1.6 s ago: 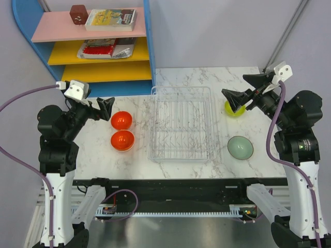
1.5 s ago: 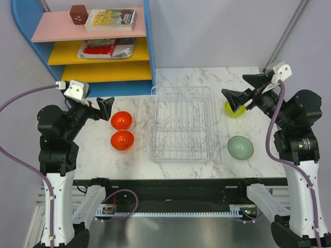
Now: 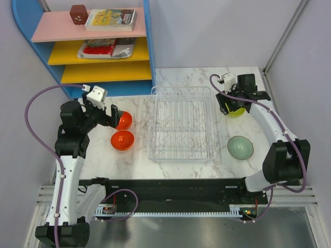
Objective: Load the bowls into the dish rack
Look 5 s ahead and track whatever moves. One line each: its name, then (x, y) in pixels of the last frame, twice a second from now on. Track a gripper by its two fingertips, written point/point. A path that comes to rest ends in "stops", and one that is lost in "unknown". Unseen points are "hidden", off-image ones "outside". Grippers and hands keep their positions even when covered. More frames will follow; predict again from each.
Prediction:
pale green ceramic bowl: (241, 148) (241, 148) (241, 148) (241, 148) (241, 147) (241, 140) (232, 118) (201, 96) (170, 107) (155, 124) (157, 127)
robot's left gripper: (105, 103)/(122, 111) (106, 104)/(123, 112) (105, 104)/(123, 112) (105, 104)/(123, 112) (105, 104)/(123, 112) (106, 105)/(123, 113) (106, 105)/(123, 113) (110, 106)/(126, 114) (114, 108)/(129, 118) stops
robot's right gripper: (221, 110)/(232, 103) (229, 126)/(240, 116) (232, 157)/(239, 146) (234, 163)/(240, 152) (234, 161)/(237, 154) (236, 151)/(236, 151) (230, 120)/(230, 120) (200, 95)/(200, 95) (167, 104)/(167, 104) (157, 125)/(157, 125) (159, 130)/(159, 130)

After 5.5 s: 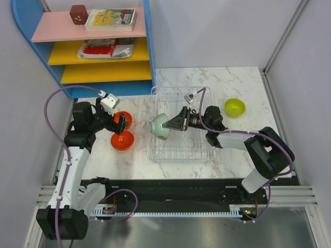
pale green ceramic bowl: (160, 127) (162, 129) (164, 129) (168, 132) (170, 133) (170, 133) (174, 132) (179, 128) (184, 125) (183, 125) (182, 125)
white wire dish rack: (182, 124) (182, 124) (182, 122) (180, 122) (180, 121) (180, 121) (186, 120) (192, 117) (197, 113) stops
robot's left gripper: (114, 111)/(128, 121) (114, 111)/(128, 121) (114, 112)/(128, 122) (114, 112)/(128, 122) (114, 112)/(128, 123) (114, 113)/(128, 124) (115, 115)/(129, 125) (115, 115)/(129, 125) (115, 115)/(129, 125) (115, 116)/(128, 127) (116, 117)/(129, 128)
robot's right gripper: (163, 126)/(163, 126) (165, 127)/(165, 127) (166, 126)/(166, 127) (168, 127)/(172, 129) (169, 124)/(173, 126) (168, 124)/(172, 126) (172, 121)/(176, 123) (171, 115)/(180, 120) (176, 112)/(188, 116) (172, 115)/(183, 118) (172, 123)/(185, 123)

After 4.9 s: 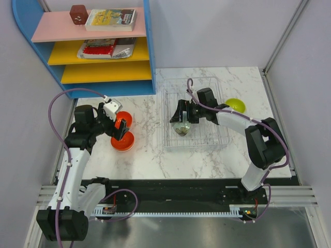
pale green ceramic bowl: (182, 125) (182, 125) (182, 125) (182, 125) (182, 125) (182, 125) (181, 125) (175, 126) (167, 127) stops
white wire dish rack: (194, 114) (194, 114) (194, 114) (194, 114) (194, 114) (194, 114) (194, 114) (188, 116) (180, 118) stops
robot's left gripper: (115, 117)/(128, 128) (117, 117)/(130, 129) (118, 118)/(131, 130) (124, 120)/(136, 132) (142, 110)/(153, 121) (149, 96)/(162, 104) (150, 99)/(163, 107) (144, 98)/(158, 105) (138, 102)/(152, 109) (140, 104)/(154, 110) (141, 100)/(155, 107)
robot's right gripper: (171, 121)/(183, 122) (179, 123)/(193, 121) (188, 112)/(203, 108) (231, 96)/(249, 95) (235, 107)/(250, 104) (234, 107)/(250, 106) (234, 108)/(249, 106) (232, 108)/(247, 106) (227, 109)/(240, 108) (221, 113)/(231, 111) (225, 109)/(225, 109)

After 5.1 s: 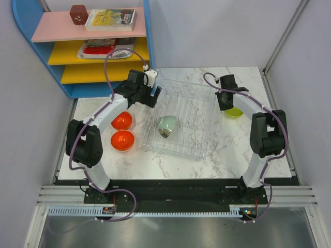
pale green ceramic bowl: (167, 127) (167, 127) (167, 127) (166, 126) (160, 126) stops
lime green bowl: (234, 109) (234, 109) (234, 107) (233, 104) (233, 103) (232, 102) (229, 101) (218, 100) (213, 99) (221, 95) (245, 92)
white wire dish rack: (180, 118) (182, 118) (182, 118) (180, 119) (175, 120) stops
robot's left gripper: (142, 95)/(156, 102) (143, 88)/(158, 94) (143, 83)/(158, 90) (142, 84)/(156, 90) (142, 84)/(156, 91) (138, 85)/(153, 94) (131, 116)/(141, 130) (134, 126)/(142, 141) (138, 130)/(145, 146) (154, 137)/(158, 154) (176, 142)/(176, 161)
robot's right gripper: (225, 109)/(225, 109) (225, 108)/(225, 108) (224, 107)/(224, 107) (225, 102)/(225, 102) (224, 100)/(224, 100) (223, 100)/(223, 100) (223, 99)/(223, 99) (216, 98)/(216, 98) (211, 98)/(211, 98) (216, 95)/(216, 95) (240, 91)/(240, 91)

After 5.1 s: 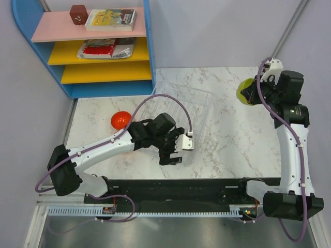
pale green ceramic bowl: (160, 129) (160, 129) (163, 128) (167, 124) (169, 113) stops
lime green bowl: (247, 92) (256, 93) (257, 94) (261, 97) (261, 98) (258, 101) (250, 99) (219, 90) (195, 95) (190, 102) (190, 107)
white wire dish rack: (176, 122) (177, 122) (178, 120) (181, 116) (183, 105) stops
robot's left gripper: (177, 145)/(176, 164) (186, 162)/(181, 180) (199, 156)/(195, 173) (205, 140)/(203, 156) (206, 125)/(205, 141) (207, 122)/(209, 139) (205, 111)/(211, 128) (159, 86)/(173, 101) (135, 102)/(148, 115) (130, 107)/(144, 119) (129, 106)/(143, 119)
robot's right gripper: (243, 91)/(243, 91) (251, 91)/(251, 91) (254, 91)/(254, 91) (258, 95)/(258, 95) (258, 95)/(258, 95) (256, 97)/(256, 97) (250, 97)/(250, 97) (225, 87)/(225, 87) (198, 94)/(198, 94) (195, 99)/(195, 99) (195, 103)/(195, 103)

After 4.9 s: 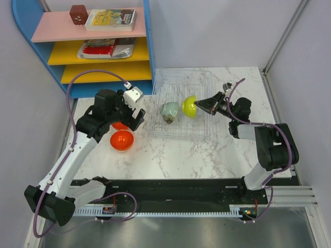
lime green bowl: (190, 106) (190, 108) (191, 108) (194, 107) (196, 108) (197, 110) stops
robot's left gripper: (130, 107)/(143, 119) (129, 106)/(143, 119) (128, 108)/(142, 121) (128, 109)/(142, 122) (128, 109)/(142, 123) (129, 110)/(142, 123) (129, 111)/(143, 124) (130, 111)/(143, 124) (132, 111)/(144, 124) (138, 108)/(150, 119) (138, 107)/(149, 118)
robot's right gripper: (195, 103)/(195, 103) (195, 105)/(195, 105) (195, 104)/(195, 104) (201, 104)/(201, 104) (204, 105)/(206, 107) (201, 101)/(207, 105) (199, 102)/(208, 106) (195, 104)/(208, 105) (195, 98)/(208, 97) (198, 109)/(210, 103) (202, 121)/(212, 114)

